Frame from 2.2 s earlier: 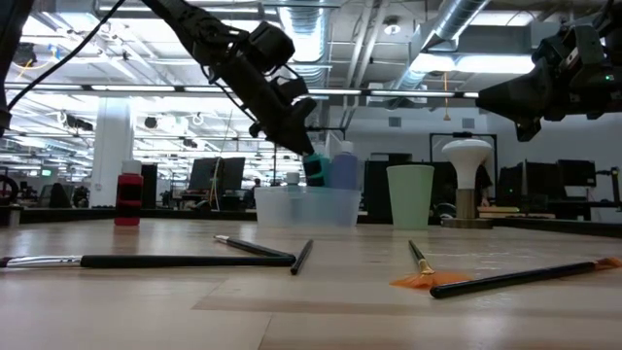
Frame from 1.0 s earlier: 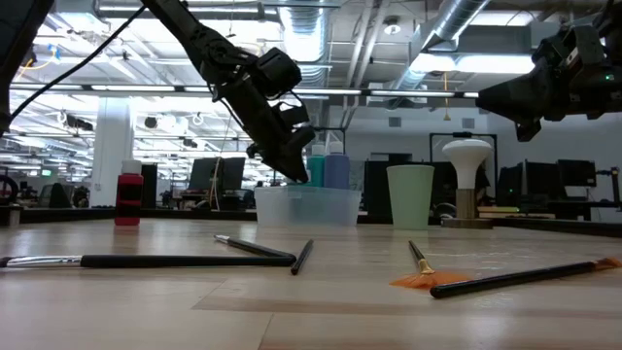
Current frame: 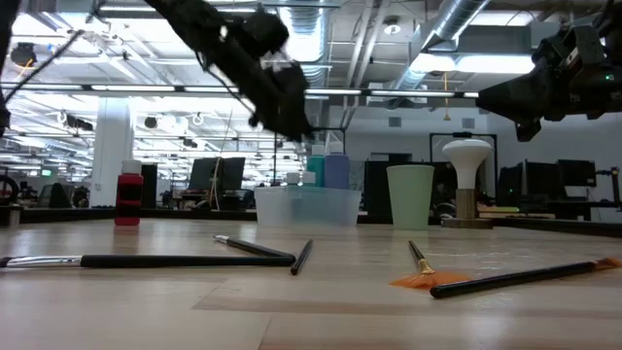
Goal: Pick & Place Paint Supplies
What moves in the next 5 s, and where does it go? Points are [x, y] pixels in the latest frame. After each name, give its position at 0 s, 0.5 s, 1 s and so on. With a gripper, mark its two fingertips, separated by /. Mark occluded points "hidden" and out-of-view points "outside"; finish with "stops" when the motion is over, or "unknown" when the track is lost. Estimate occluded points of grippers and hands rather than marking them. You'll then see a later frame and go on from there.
robot's left gripper: [303, 142]/[313, 139] outside outside [174, 38]/[174, 28] [153, 113]/[161, 102] [146, 163]/[160, 161] [157, 138]/[173, 129] [127, 141]/[144, 140] [123, 154]/[140, 156] [120, 160]/[136, 162] [126, 161]/[136, 162]

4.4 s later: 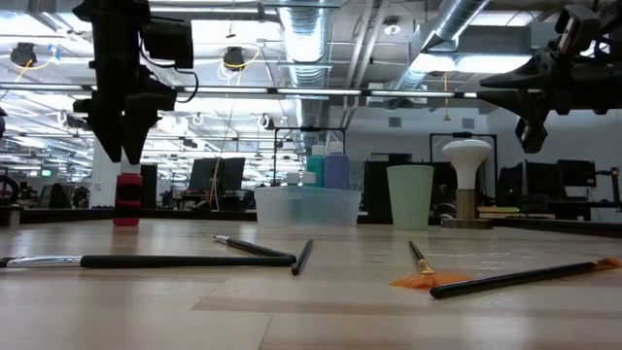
red paint bottle: [128, 194] [128, 194] [135, 190] [177, 161] [243, 135] [289, 148] [311, 163] [316, 173] [319, 178] [323, 190] [328, 198]
robot's left gripper: [118, 160]/[134, 162] [125, 161]/[136, 163] [123, 166]/[131, 166] [165, 133]/[173, 131] [242, 107]/[250, 103] [291, 118]/[299, 115] [299, 137]/[308, 135] [304, 144]/[314, 142] [308, 154]/[318, 152] [311, 162]/[320, 160] [313, 169]/[325, 167]

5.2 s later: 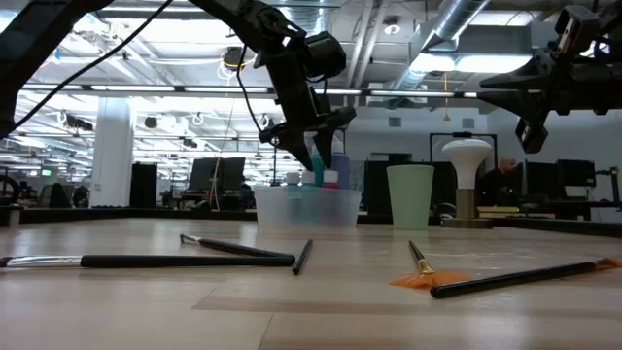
blue paint bottle: hidden hidden hidden hidden hidden hidden hidden hidden hidden [192, 124] [273, 128]
robot's left gripper: [311, 169]/[327, 167] [277, 100]/[291, 91] outside outside outside outside outside outside outside [142, 105]/[149, 96] [273, 103]/[280, 97]

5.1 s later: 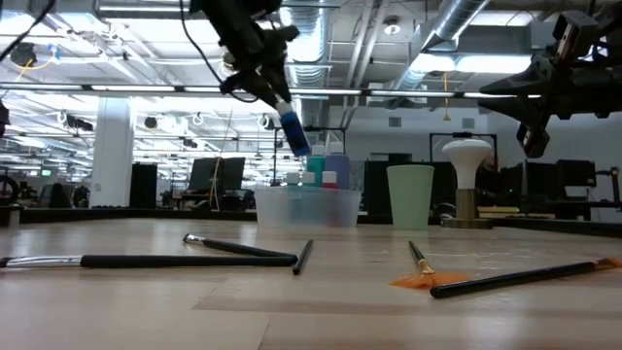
blue paint bottle: [293, 129] [285, 158] [278, 187] [280, 192] [279, 197] [283, 198] [289, 198] stops
robot's left gripper: [279, 108]/[287, 103] [269, 141]/[277, 139] [270, 162]/[278, 161] [276, 164]/[286, 163] [276, 158]/[286, 157] [267, 78]/[273, 71] [142, 39]/[125, 17] outside outside outside outside

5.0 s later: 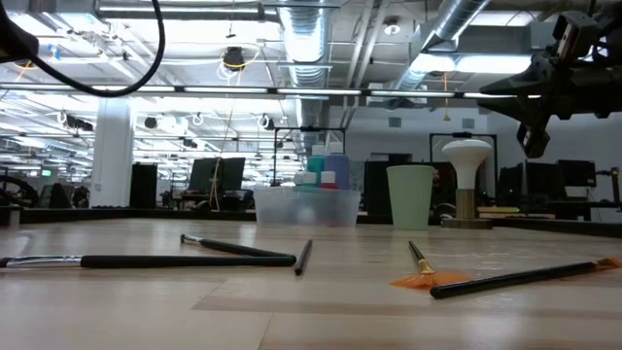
green paint bottle: hidden hidden [207, 124] [274, 134] [279, 157] [283, 179] [283, 189] [284, 196] stops
robot's left gripper: outside outside [198, 100]/[201, 93] [266, 116]/[272, 113] [277, 141]/[284, 139] [278, 159]/[284, 158] [279, 172]/[285, 172] [282, 167]/[292, 168] [304, 117]/[303, 112] [308, 148]/[301, 146] [303, 163]/[295, 160]

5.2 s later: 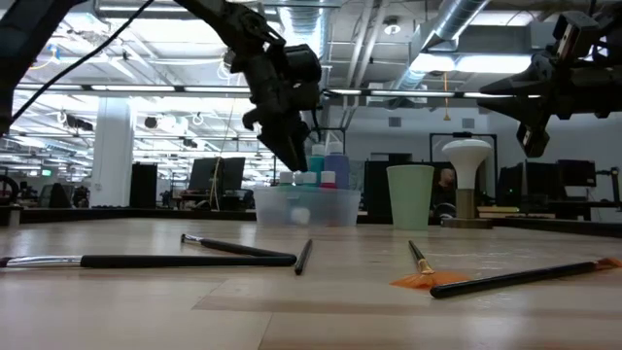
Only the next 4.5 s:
robot's left gripper: [302, 172]/[293, 171] [300, 187]/[291, 188] [303, 171]/[295, 172] [305, 194]/[294, 197] [303, 205]/[290, 208] [306, 166]/[296, 168] [288, 40]/[290, 35] outside outside outside
robot's right gripper: [479, 93]/[477, 102] [479, 93]/[477, 102] [479, 94]/[477, 102] [479, 94]/[477, 102] [479, 93]/[477, 102] [479, 79]/[477, 88] [503, 3]/[499, 13] [366, 12]/[370, 25] [286, 80]/[298, 88] [275, 154]/[289, 156]

